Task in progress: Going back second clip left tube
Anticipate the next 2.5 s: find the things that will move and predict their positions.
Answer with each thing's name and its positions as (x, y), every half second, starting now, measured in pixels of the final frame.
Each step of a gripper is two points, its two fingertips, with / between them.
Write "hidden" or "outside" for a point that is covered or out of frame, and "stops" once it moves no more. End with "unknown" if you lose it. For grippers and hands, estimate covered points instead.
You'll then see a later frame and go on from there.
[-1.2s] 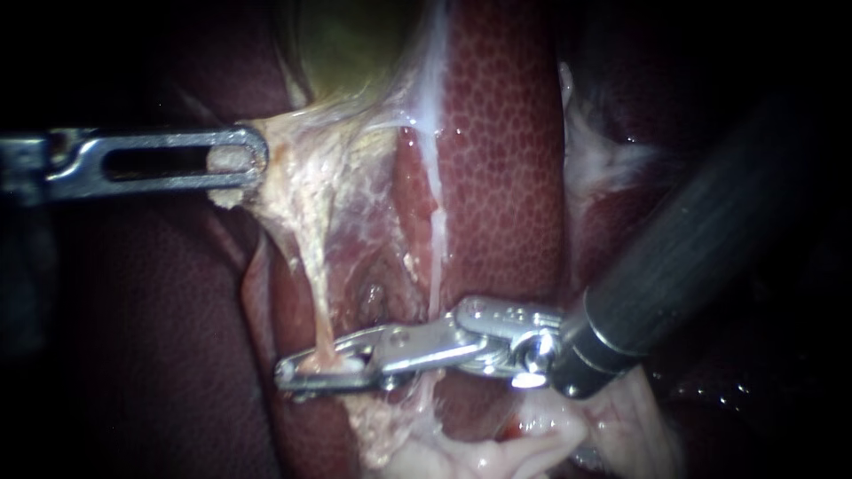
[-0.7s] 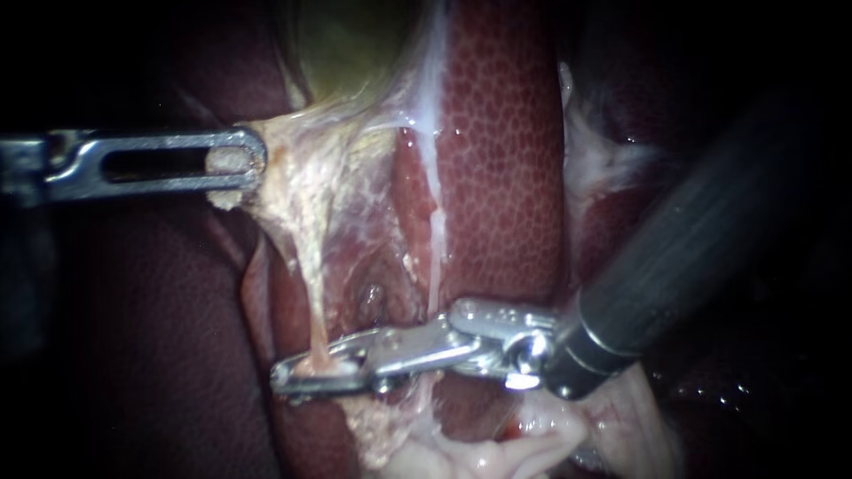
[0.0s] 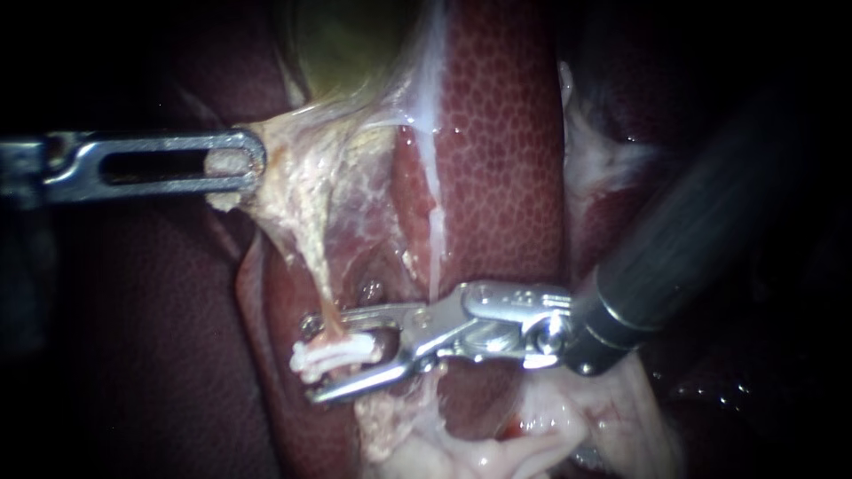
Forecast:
white surgical clip: (333, 355) (335, 359) (337, 362) (343, 361) (378, 361) (385, 358)
pale yellowish duct tissue: (300, 213) (300, 214) (301, 214) (310, 216) (359, 232) (370, 236)
left gripper: (262, 153)/(257, 170) (262, 153)/(257, 170) (262, 153)/(257, 170) (274, 154)/(269, 172) (334, 169)/(329, 184) (359, 177)/(354, 192)
right gripper: (302, 325)/(311, 395) (387, 280)/(397, 357) (473, 236)/(483, 319) (516, 221)/(528, 307) (516, 224)/(528, 311) (514, 226)/(526, 314)

